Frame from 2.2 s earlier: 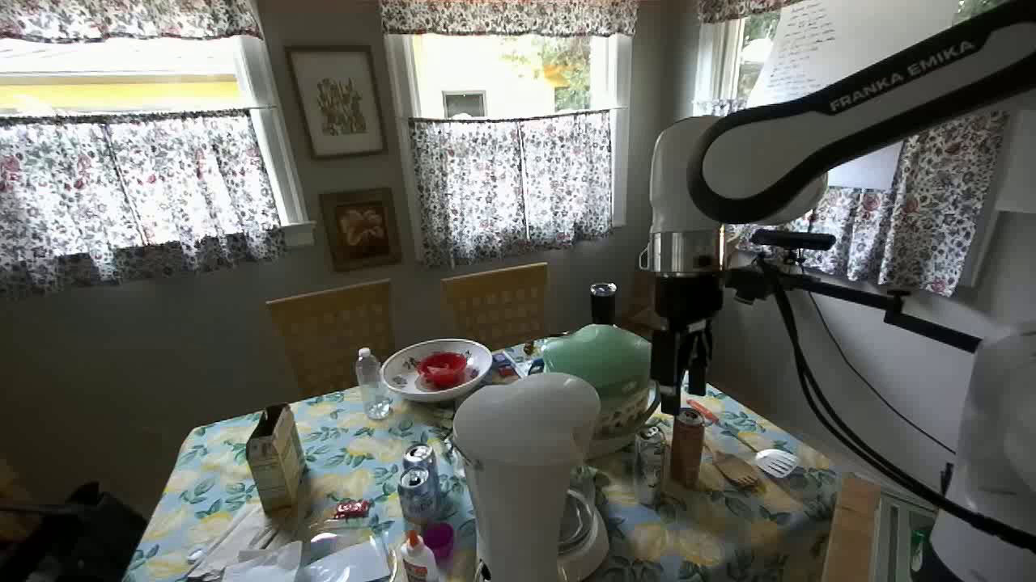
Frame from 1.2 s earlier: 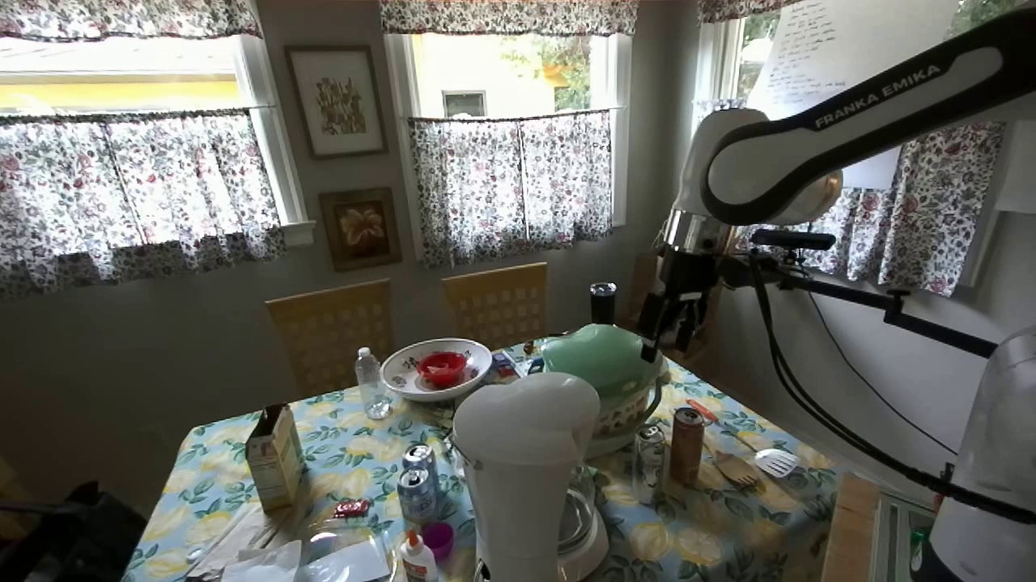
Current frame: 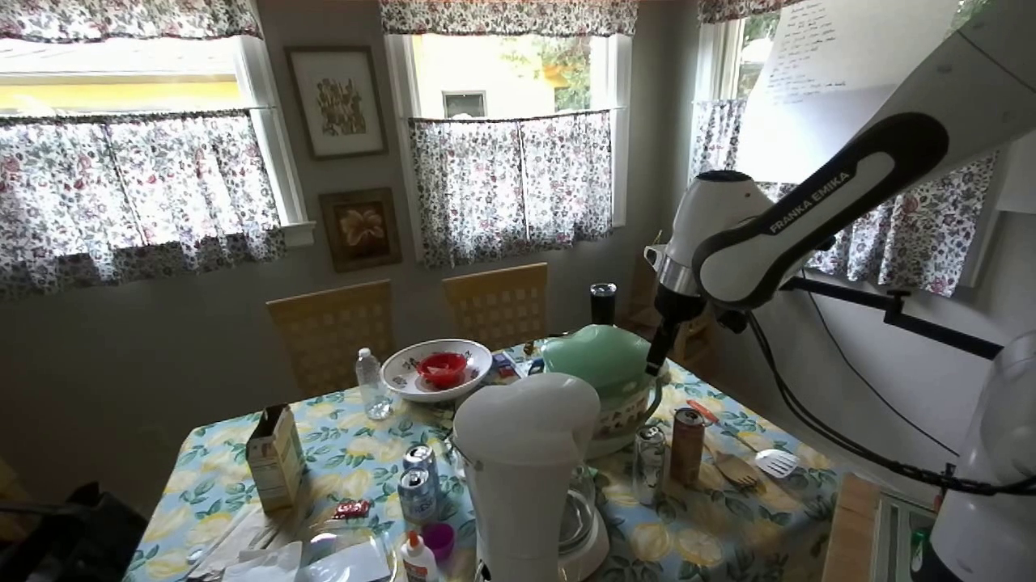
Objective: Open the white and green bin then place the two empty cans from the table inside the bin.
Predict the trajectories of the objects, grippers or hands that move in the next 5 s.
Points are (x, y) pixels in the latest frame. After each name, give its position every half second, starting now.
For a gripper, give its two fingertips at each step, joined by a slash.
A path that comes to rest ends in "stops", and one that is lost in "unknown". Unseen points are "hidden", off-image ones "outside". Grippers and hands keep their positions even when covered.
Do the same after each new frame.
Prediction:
gripper: (664, 345)/(652, 371) (661, 345)/(649, 372) (665, 358)/(660, 390) (649, 348)/(644, 383) (641, 346)/(635, 381) (638, 356)/(632, 392) (633, 361)/(627, 398) (632, 366)/(625, 403) (627, 363)/(617, 399) (625, 362)/(613, 398) (623, 357)/(611, 393)

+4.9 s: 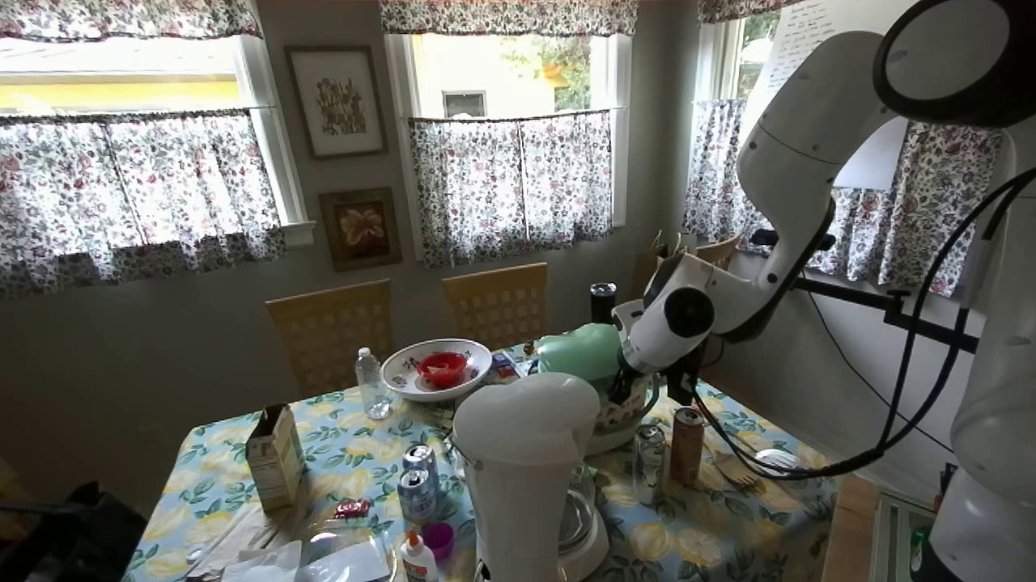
green bin lid: (592, 354) (592, 351) (592, 348) (592, 339) (591, 328) (591, 317) (589, 308) (584, 303) (580, 299) stops
gripper: (624, 358)/(611, 393) (623, 349)/(610, 385) (622, 342)/(609, 378) (621, 327)/(606, 362) (624, 308)/(608, 342) (626, 288)/(609, 322) (619, 271)/(603, 304) (614, 254)/(597, 286) (612, 247)/(595, 280) (606, 245)/(590, 277) (598, 240)/(582, 271)

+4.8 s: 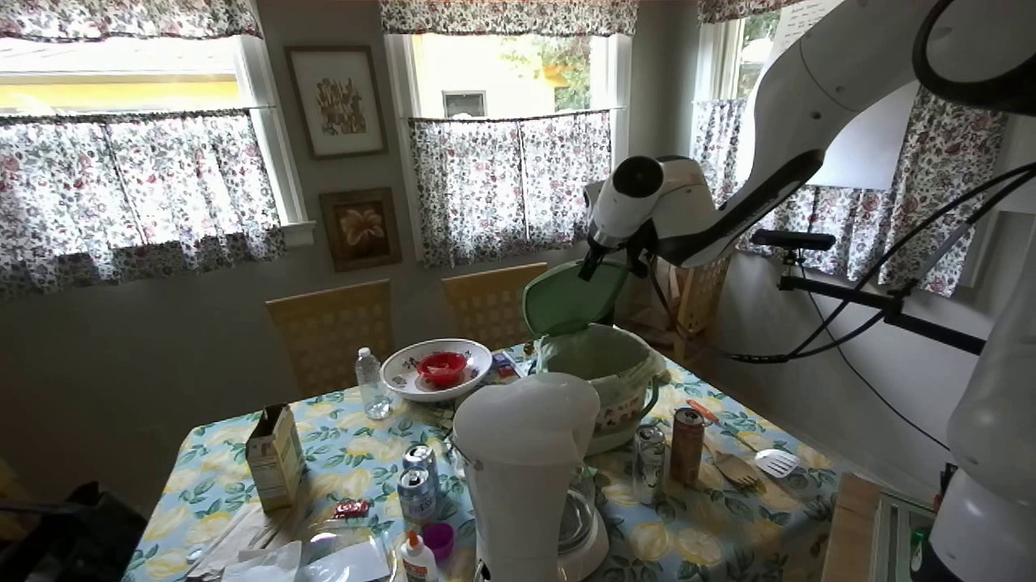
gripper: (601, 242)/(585, 273) (596, 239)/(579, 270) (593, 238)/(577, 269) (591, 235)/(575, 266) (589, 252)/(570, 281) (593, 247)/(572, 276) (610, 285)/(584, 309) (644, 337)/(617, 356) (676, 354)/(656, 376) (671, 376)/(657, 400) (665, 401)/(656, 425)

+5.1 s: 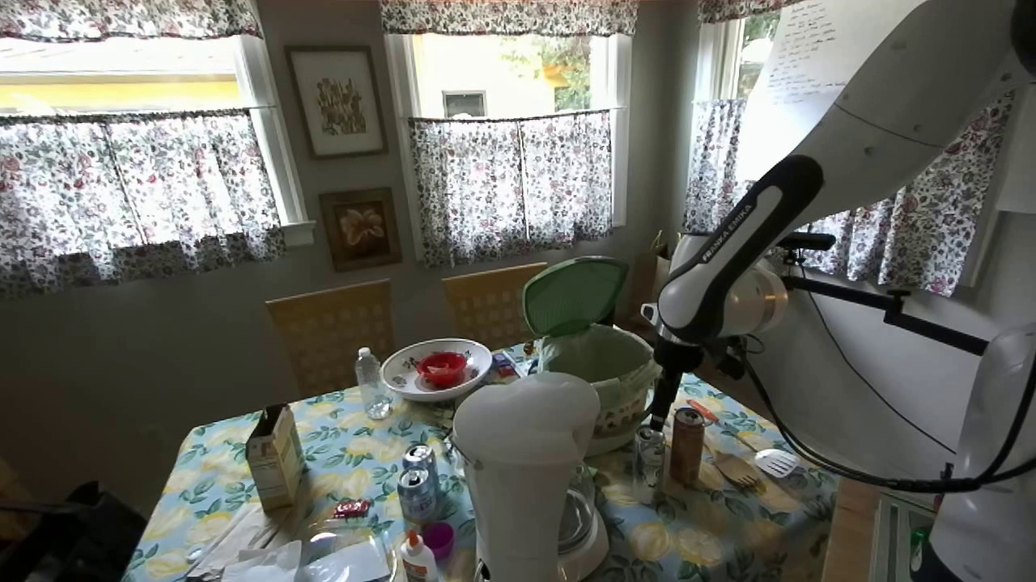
slim silver can: (649, 464) (649, 464) (649, 464) (649, 464) (649, 464) (650, 460) (647, 448) (639, 423) (631, 382) (630, 363) (628, 345)
gripper: (665, 404)/(656, 428) (660, 413)/(656, 440) (649, 420)/(646, 446) (644, 429)/(642, 449) (642, 428)/(640, 445) (644, 426)/(641, 442) (639, 413)/(635, 429) (632, 389)/(628, 404) (626, 348)/(622, 363) (628, 306)/(622, 320) (631, 290)/(622, 303)

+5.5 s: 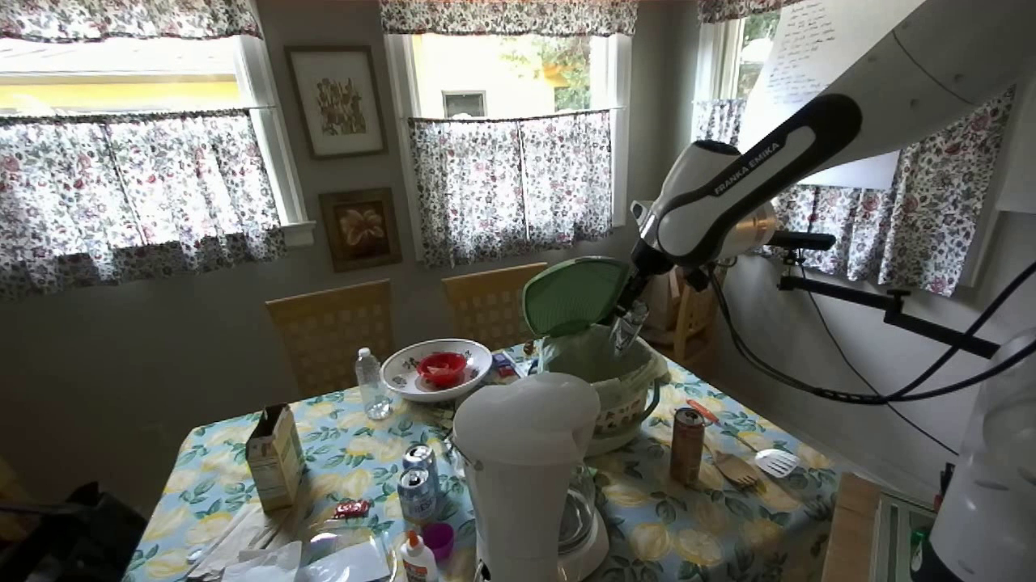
gripper: (627, 300)/(618, 313) (624, 302)/(612, 320) (632, 302)/(615, 322) (665, 320)/(646, 337) (698, 359)/(678, 376) (719, 378)/(700, 400) (713, 387)/(696, 410) (712, 396)/(696, 421) (706, 399)/(692, 425) (699, 408)/(692, 427) (694, 409)/(688, 426)

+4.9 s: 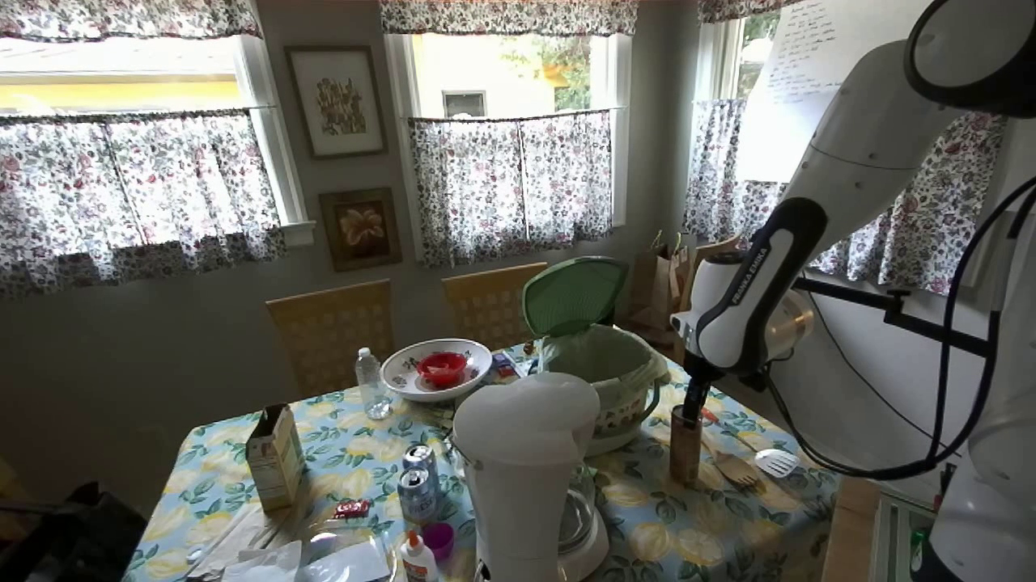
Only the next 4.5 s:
slim orange can: (685, 445) (679, 443) (675, 437) (673, 429) (671, 415) (665, 393) (655, 362) (646, 332) (633, 317) (623, 326)
gripper: (696, 409)/(689, 426) (691, 409)/(684, 426) (686, 403)/(679, 420) (687, 394)/(680, 410) (686, 380)/(679, 395) (682, 355)/(675, 370) (675, 325)/(668, 341) (668, 297)/(660, 312) (656, 284)/(647, 299) (645, 294)/(635, 309)

